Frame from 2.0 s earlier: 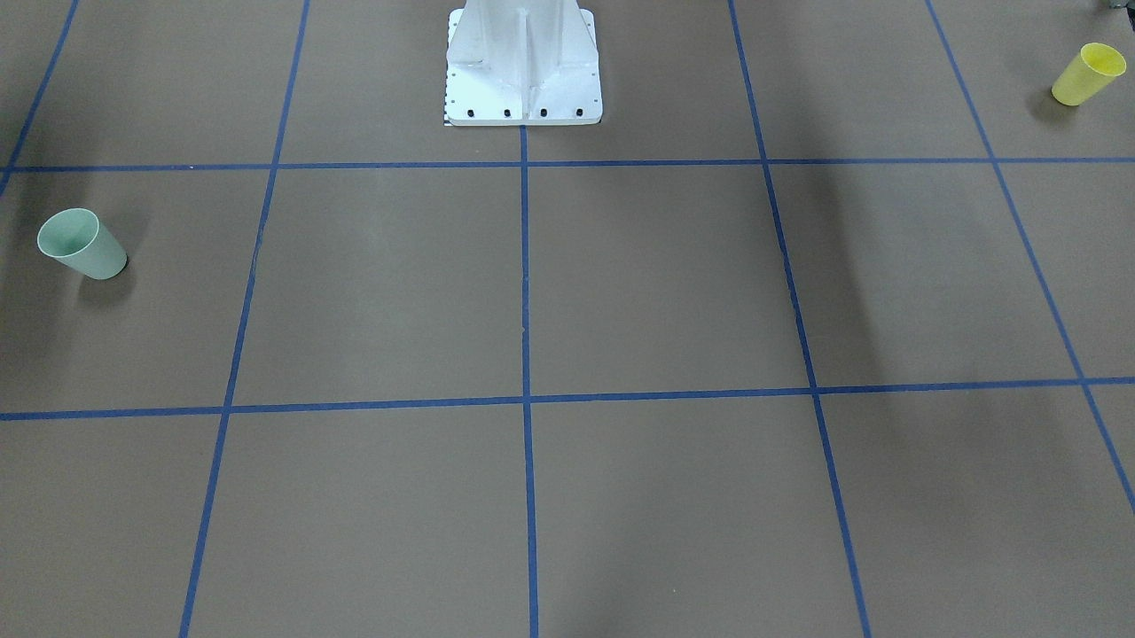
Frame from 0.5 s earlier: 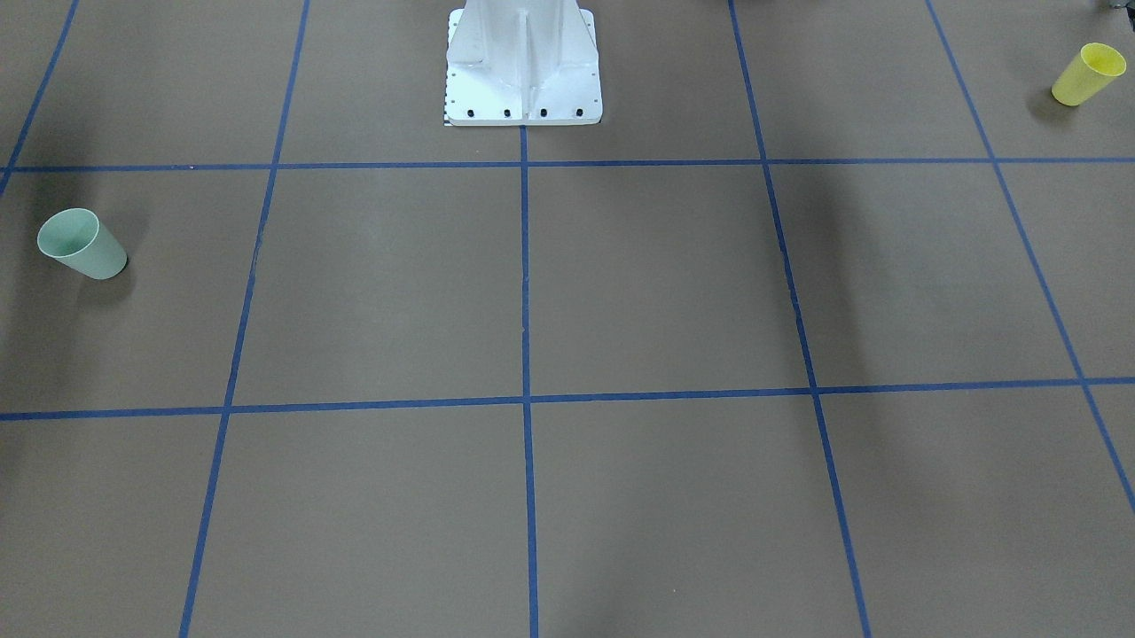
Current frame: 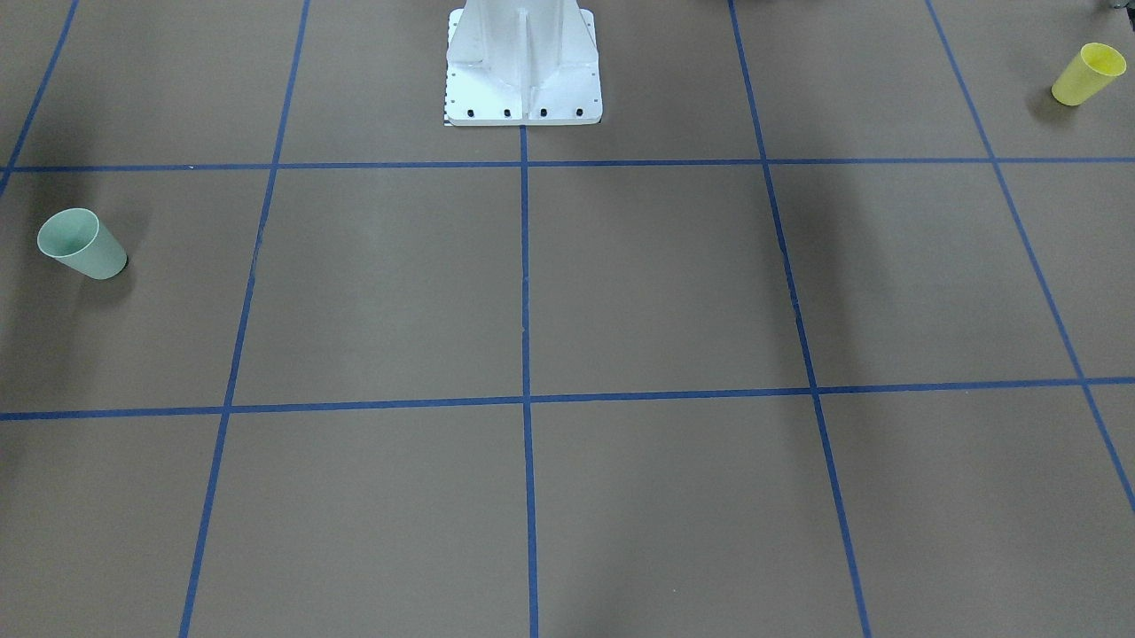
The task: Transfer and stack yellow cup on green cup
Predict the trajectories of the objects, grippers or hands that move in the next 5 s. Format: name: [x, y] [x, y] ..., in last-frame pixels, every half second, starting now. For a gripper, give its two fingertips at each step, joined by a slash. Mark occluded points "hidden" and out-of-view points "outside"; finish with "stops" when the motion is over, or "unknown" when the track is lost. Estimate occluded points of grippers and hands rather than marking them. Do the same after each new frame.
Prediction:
robot's left gripper: outside outside outside outside outside outside outside [1121, 60]/outside [1096, 75]/outside [1083, 80]/[1130, 104] [1078, 71]/[1126, 89]

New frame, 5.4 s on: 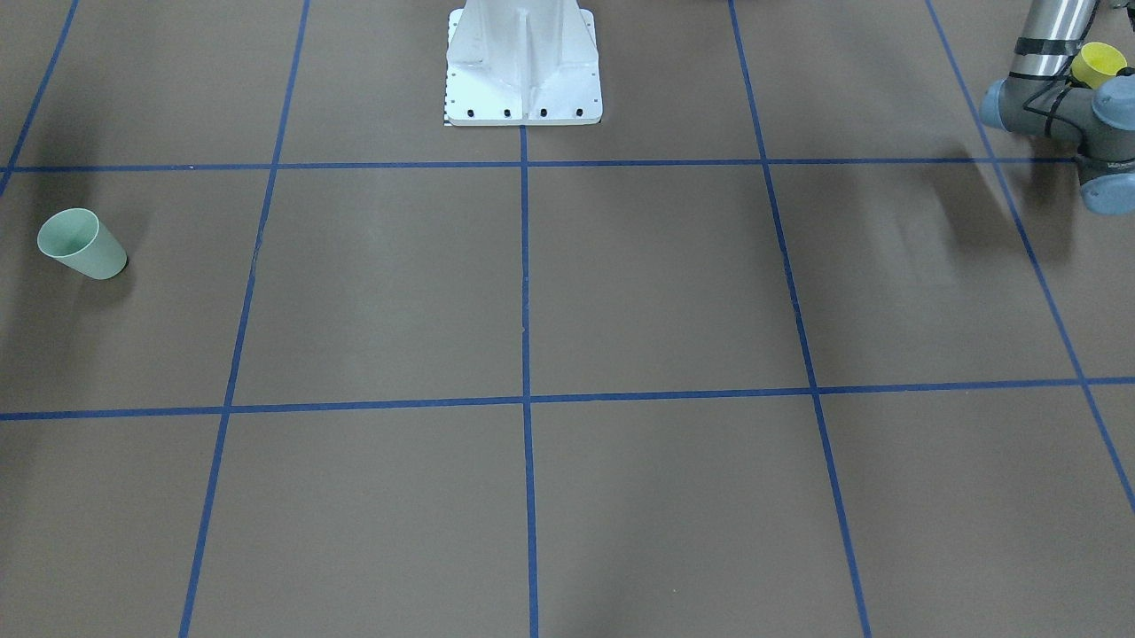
robot's left gripper: [1075, 68]/[1123, 83] [1076, 65]/[1123, 79] [1078, 60]/[1125, 74] [1084, 61]/[1120, 73] [1092, 62]/[1125, 75] [1120, 55]/outside outside outside outside outside outside

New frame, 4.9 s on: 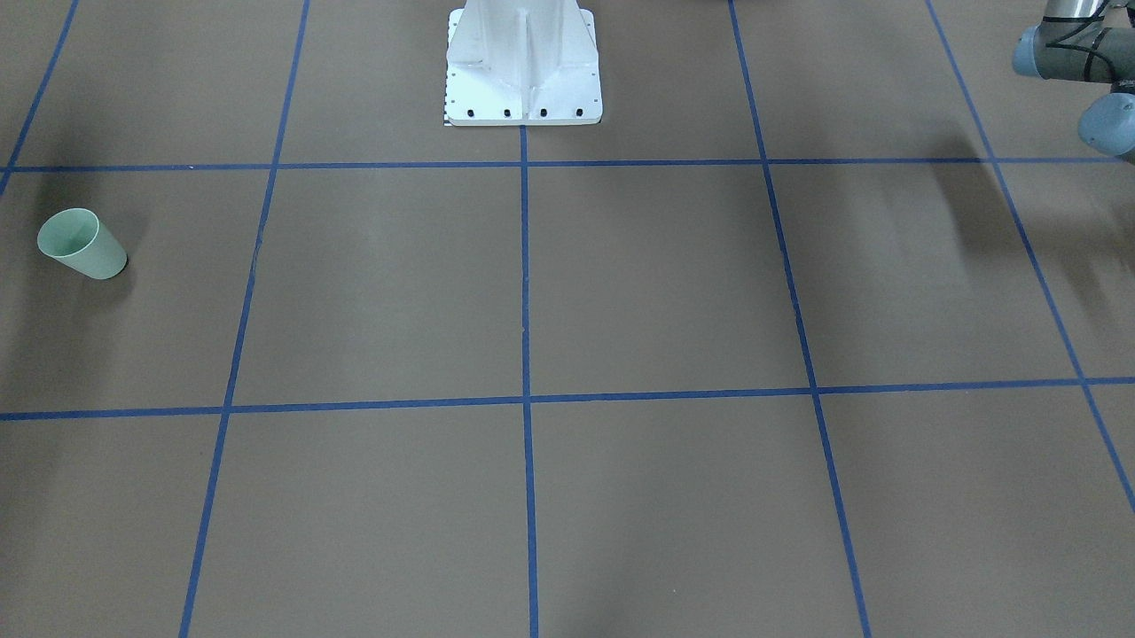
yellow cup: hidden hidden hidden hidden [1039, 374] [830, 295] [675, 220] [521, 145] [518, 151] [519, 158] [521, 166]
robot's left gripper: outside outside outside outside [1084, 429]/[1016, 401] [763, 332]/[718, 286] [575, 227]/[557, 178] [511, 190]/[500, 142] [510, 195]/[499, 147] [512, 201]/[500, 154] [514, 211]/[507, 169]
robot's right gripper: outside outside outside outside outside outside outside [66, 291]/outside [240, 225]/[177, 250] [370, 185]/[305, 211] [443, 164]/[376, 189]

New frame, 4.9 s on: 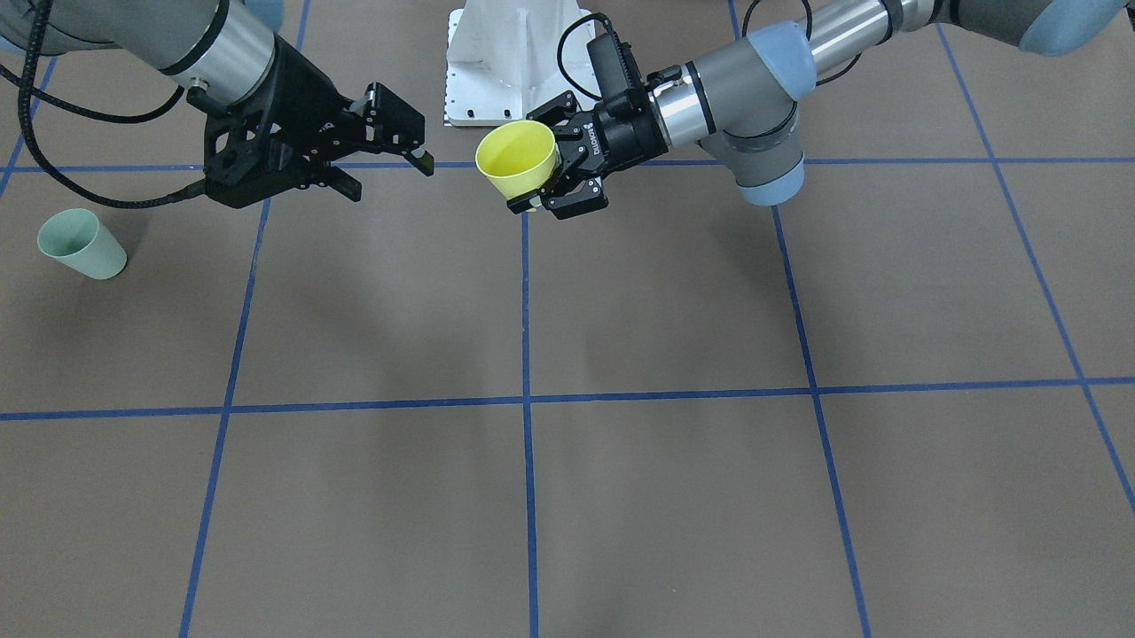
yellow cup: [520, 163] [523, 173] [526, 183] [524, 181] [521, 176] [519, 172] [518, 169] [511, 170] [479, 185] [446, 199] hidden
robot's left gripper: [514, 208]/[504, 164] [518, 221]/[513, 183] [520, 225]/[515, 187] [522, 226]/[517, 188] [516, 219]/[511, 181] [512, 213]/[508, 175] [512, 211]/[507, 173] [511, 204]/[506, 166] [519, 202]/[507, 139] [526, 211]/[510, 148] [539, 231]/[519, 168]
robot's right gripper: [429, 170]/[363, 195] [480, 150]/[413, 176] [517, 153]/[450, 178] [515, 160]/[448, 182] [514, 164]/[446, 184] [515, 164]/[448, 184] [508, 169]/[470, 181] [497, 174]/[493, 175] [477, 185]/[474, 186] [440, 200]/[437, 201] [344, 250]/[341, 251]

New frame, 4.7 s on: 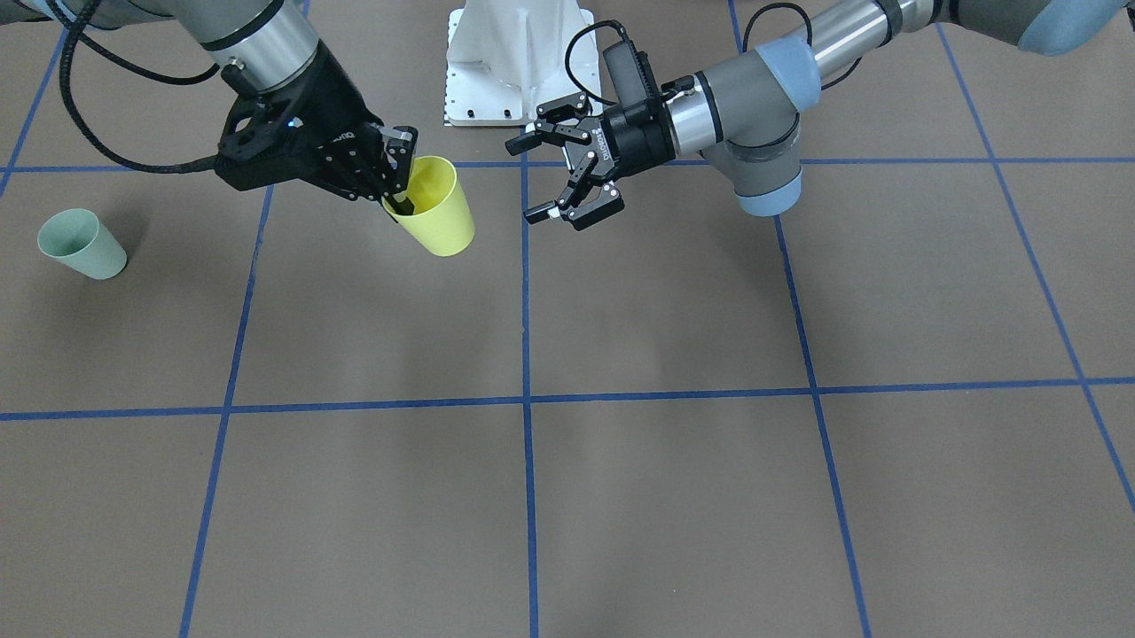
yellow cup: [431, 206] hidden hidden hidden hidden hidden hidden hidden hidden hidden [30, 213]
robot's left gripper: [530, 218]/[513, 155] [549, 239]/[526, 177] [600, 284]/[565, 224] [746, 349]/[689, 305] [894, 382]/[823, 354] [1072, 366]/[989, 339] outside/[1120, 284] outside outside outside outside
robot's right gripper: [408, 217]/[404, 218] [264, 282]/[260, 282] [62, 313]/[57, 313] outside outside outside outside outside outside outside outside

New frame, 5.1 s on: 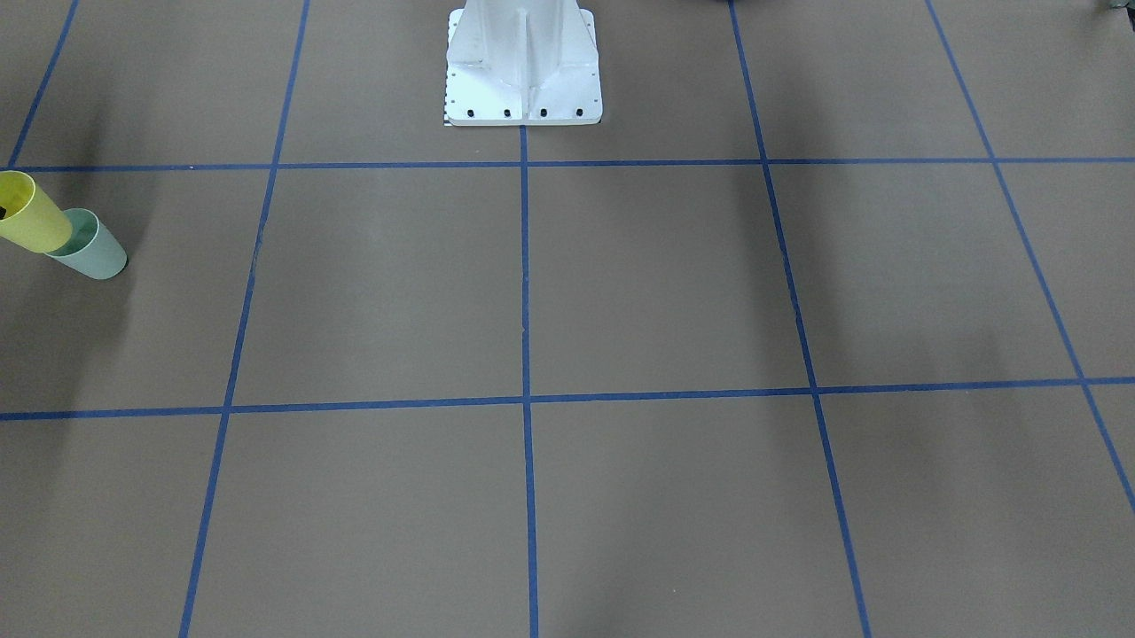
yellow cup: [30, 213] [37, 214] [47, 219] [63, 233] [71, 239] stops
robot's right gripper: outside [5, 224]/[2, 224] [17, 224]/[9, 225] [34, 220]/outside [9, 225]/outside outside outside stops

